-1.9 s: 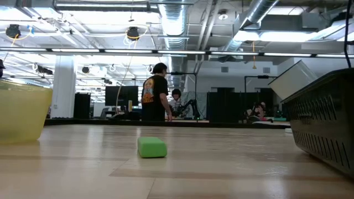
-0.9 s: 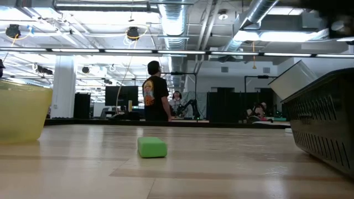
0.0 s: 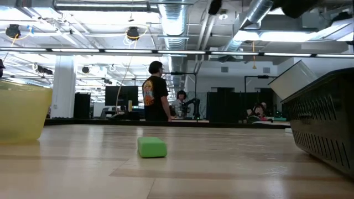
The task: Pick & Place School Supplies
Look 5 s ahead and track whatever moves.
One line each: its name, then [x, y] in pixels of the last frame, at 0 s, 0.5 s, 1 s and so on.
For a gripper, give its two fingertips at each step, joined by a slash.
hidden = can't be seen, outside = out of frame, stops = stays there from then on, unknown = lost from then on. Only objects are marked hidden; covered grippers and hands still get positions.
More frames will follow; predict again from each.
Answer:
robot's left gripper: outside outside outside [183, 1]/[183, 1] [168, 13]/[168, 12] [134, 42]/[134, 42] [119, 64]/[119, 64] [135, 82]/[125, 78] [122, 129]/[101, 127] [153, 107]/[132, 107] [171, 96]/[148, 98]
robot's right gripper: outside outside outside outside outside/[195, 3] outside outside outside [192, 5]/[192, 8] [191, 1]/[191, 4] outside/[191, 2]

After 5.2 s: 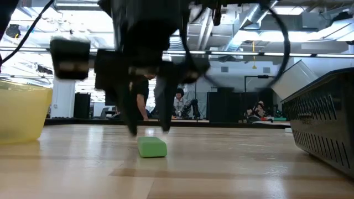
green eraser: [152, 147] [149, 148] [142, 151] [148, 149] [181, 102] [223, 55] [230, 37] [222, 25] [213, 13] [213, 9] [213, 6]
robot's left gripper: [164, 126]/[137, 128] [153, 141]/[123, 143] [143, 175]/[116, 176] [140, 173]/[129, 174] [183, 108]/[179, 108] [227, 54]/[226, 53] [231, 38]/[232, 37] [214, 10]/[215, 9] [211, 15]/[212, 14] [213, 10]/[214, 9] [214, 6]/[215, 5]
robot's right gripper: outside outside outside outside outside outside outside outside/[254, 2] outside/[223, 12] [217, 2]/[220, 13] outside/[215, 10]

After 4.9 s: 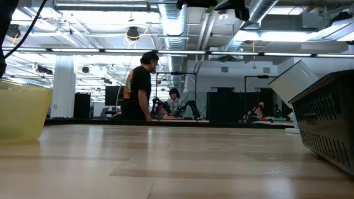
green eraser: [213, 6] [213, 6] [213, 5] [222, 9] hidden hidden hidden hidden hidden hidden hidden
robot's left gripper: [213, 6]/[215, 5] [213, 6]/[214, 5] [211, 8]/[213, 7] [204, 9]/[210, 7] [200, 1]/outside [195, 7]/[200, 4] [197, 6]/[202, 2] [198, 6]/[204, 1] [197, 9]/[202, 5] outside outside
robot's right gripper: outside/[215, 11] [213, 4]/[213, 6] [213, 3]/[213, 4] [220, 8]/[220, 9] [245, 12]/[246, 13] outside outside outside outside outside outside

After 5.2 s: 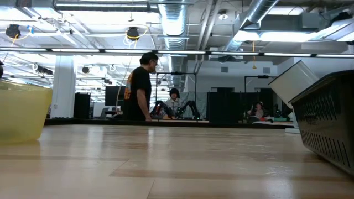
robot's left gripper: outside outside outside outside outside outside outside outside [100, 55]/[98, 42] [100, 61]/[100, 50] [101, 66]/[101, 55]
robot's right gripper: outside outside outside outside outside outside outside outside outside/[298, 4] outside/[299, 2] outside/[297, 13]

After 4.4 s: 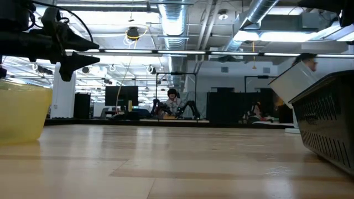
robot's left gripper: [100, 60]/[100, 49] [101, 65]/[101, 54] [101, 67]/[102, 56] stops
robot's right gripper: outside/[299, 2] outside/[297, 11] [288, 32]/[291, 43] [282, 52]/[282, 64] [295, 33]/[284, 48] [288, 40]/[278, 51] [287, 42]/[277, 54] stops

